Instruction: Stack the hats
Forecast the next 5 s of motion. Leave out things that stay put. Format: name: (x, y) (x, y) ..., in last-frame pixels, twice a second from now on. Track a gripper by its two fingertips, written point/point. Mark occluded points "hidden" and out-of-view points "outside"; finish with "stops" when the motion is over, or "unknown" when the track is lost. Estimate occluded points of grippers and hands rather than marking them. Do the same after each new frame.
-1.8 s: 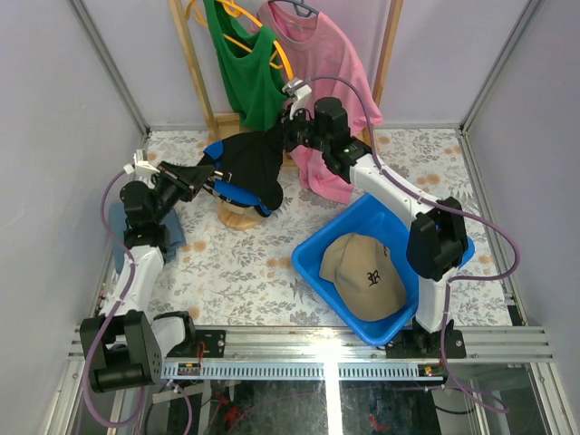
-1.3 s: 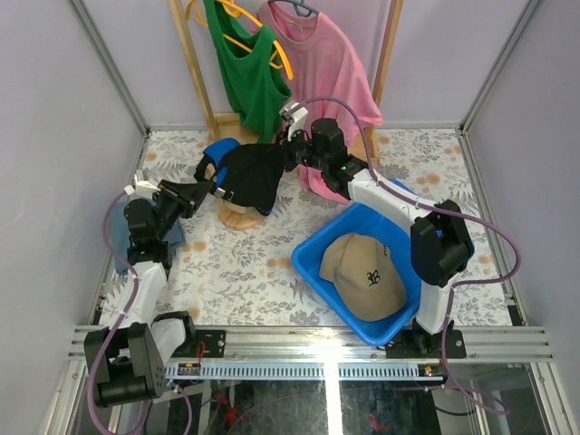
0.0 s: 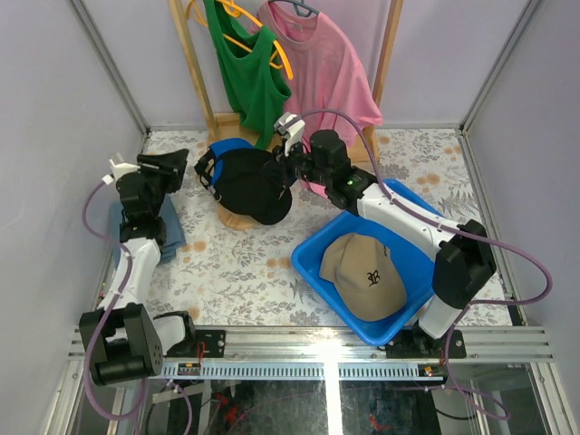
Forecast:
black cap: (253, 185) (256, 185) (258, 185) (259, 183) (259, 182) (259, 181) (258, 173) (258, 165) (260, 158) (257, 160) (248, 170)
robot's left gripper: (185, 158)/(186, 149) (205, 149)/(212, 140) (213, 160)/(223, 153) (218, 159)/(227, 156) (219, 159)/(223, 157) (220, 156)/(221, 156) (213, 149)/(213, 149) (214, 148)/(214, 148) (220, 143)/(220, 143) (216, 152)/(217, 152) (201, 162)/(202, 162)
robot's right gripper: (260, 170)/(262, 167) (261, 162)/(263, 160) (263, 160)/(265, 158) (262, 156)/(264, 154) (261, 156)/(263, 154) (261, 152)/(263, 149) (265, 141)/(267, 138) (270, 132)/(273, 130) (273, 123)/(275, 121) (272, 129)/(274, 127) (267, 148)/(274, 142)

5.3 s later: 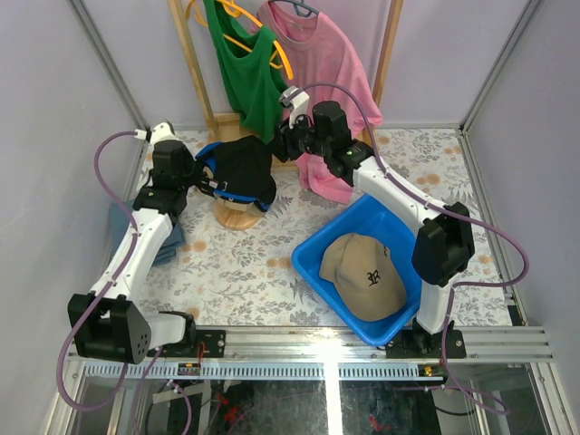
black cap: (244, 169) (239, 168) (235, 168) stops
robot's left gripper: (196, 165)/(197, 164) (192, 173)/(195, 172) (192, 181)/(195, 179) (191, 186)/(194, 184) stops
robot's right gripper: (266, 147)/(274, 140) (253, 129)/(265, 121) (233, 142)/(246, 133) (229, 153)/(241, 143) (232, 160)/(243, 151) (235, 158)/(247, 149) (272, 142)/(287, 138) (275, 156)/(289, 156) (274, 173)/(287, 176) (271, 167)/(281, 173) (276, 170)/(277, 171)

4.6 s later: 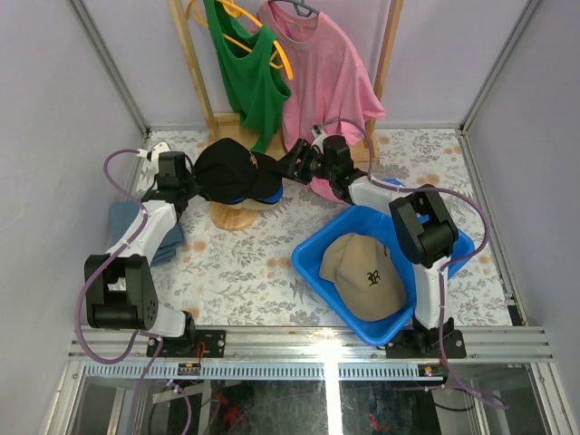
robot's left gripper: (191, 186)/(194, 184) (192, 187)/(195, 185) (192, 186)/(194, 184) (190, 183)/(193, 181) (190, 182)/(193, 180) (186, 182)/(194, 176) (180, 179)/(193, 169) (174, 187)/(187, 174) (166, 174)/(178, 158) (205, 171)/(221, 158) (221, 174)/(238, 164)
robot's right gripper: (271, 168)/(280, 173) (277, 171)/(277, 171) (279, 172)/(279, 172) (281, 177)/(281, 177) (280, 180)/(280, 180) (291, 201)/(295, 202) (296, 203)/(301, 204) (298, 190)/(303, 191) (323, 173)/(331, 172) (353, 213)/(373, 211) (350, 232)/(370, 229)

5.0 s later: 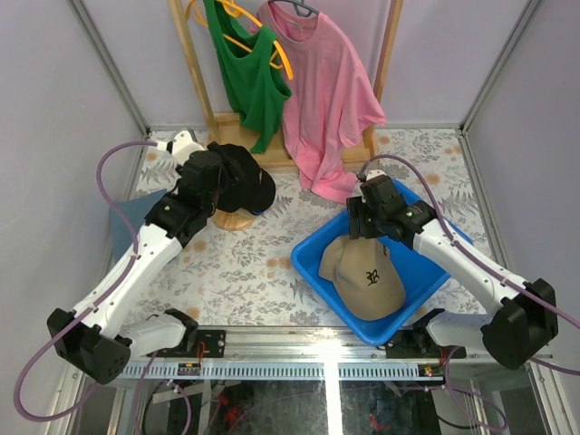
tan cap with black logo: (363, 275) (363, 277) (363, 255) (358, 232) (332, 214) (307, 198) (301, 184) (298, 173) (292, 178) (283, 178) (274, 176)
robot's left gripper: (220, 174)/(237, 163) (224, 176)/(242, 165) (227, 177)/(246, 167) (258, 178)/(278, 170) (274, 161)/(284, 147) (286, 162)/(283, 144) (282, 171)/(267, 150) (278, 177)/(257, 157) (280, 161)/(259, 142) (263, 153)/(259, 149) (242, 142)/(242, 141)
robot's right gripper: (350, 231)/(370, 228) (353, 242)/(364, 240) (364, 219)/(367, 219) (366, 191)/(369, 190) (342, 169)/(345, 167) (323, 155)/(325, 154) (320, 137)/(321, 136) (317, 128)/(318, 127) (312, 140)/(313, 140) (313, 147)/(314, 147) (291, 139)/(292, 139)

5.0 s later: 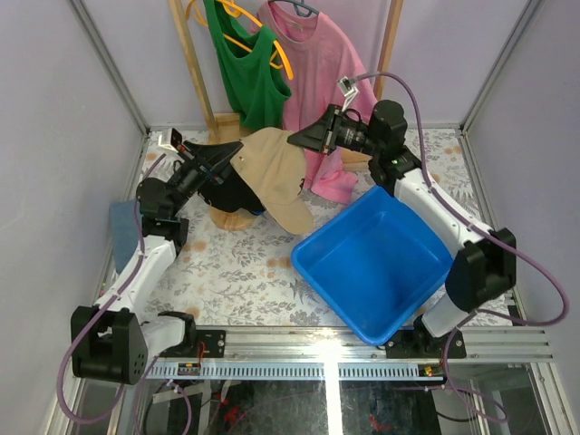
tan cap with black logo: (274, 175) (263, 155) (254, 152) (248, 157) (243, 168) (240, 171) (241, 173) stops
robot's left gripper: (242, 142)/(242, 141) (237, 131)/(237, 131) (227, 132)/(227, 132) (222, 145)/(222, 145) (217, 169)/(218, 168) (214, 181)/(214, 180) stops
robot's right gripper: (289, 138)/(290, 138) (276, 119)/(277, 118) (266, 118)/(267, 118) (258, 121)/(259, 121) (246, 133)/(248, 132) (251, 145)/(258, 142) (258, 142)/(267, 140) (253, 127)/(266, 126) (248, 152)/(264, 150) (247, 155)/(263, 152) (247, 158)/(264, 155)

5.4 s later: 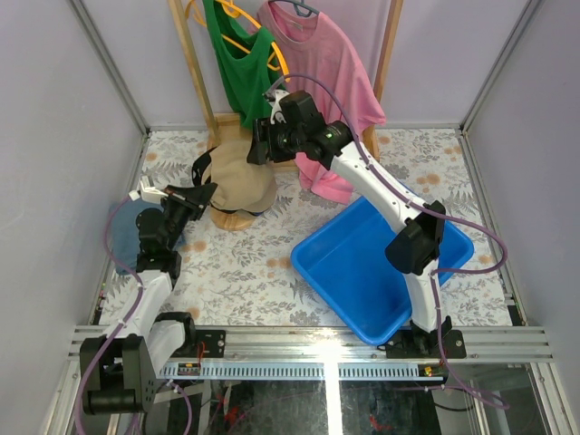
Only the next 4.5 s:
robot's left gripper: (216, 183)/(216, 182) (217, 181)/(217, 181) (215, 182)/(216, 179) (209, 175)/(212, 167) (204, 165)/(210, 156) (204, 162)/(209, 157) (209, 162)/(211, 160) (205, 158)/(205, 158) (197, 159)/(197, 159) (193, 165)/(193, 165)
robot's right gripper: (248, 160)/(265, 157) (252, 162)/(262, 161) (255, 159)/(260, 158) (256, 157)/(260, 156) (255, 156)/(259, 155) (255, 155)/(259, 154) (254, 152)/(258, 151) (255, 148)/(259, 147) (251, 143)/(255, 142) (248, 148)/(253, 146)

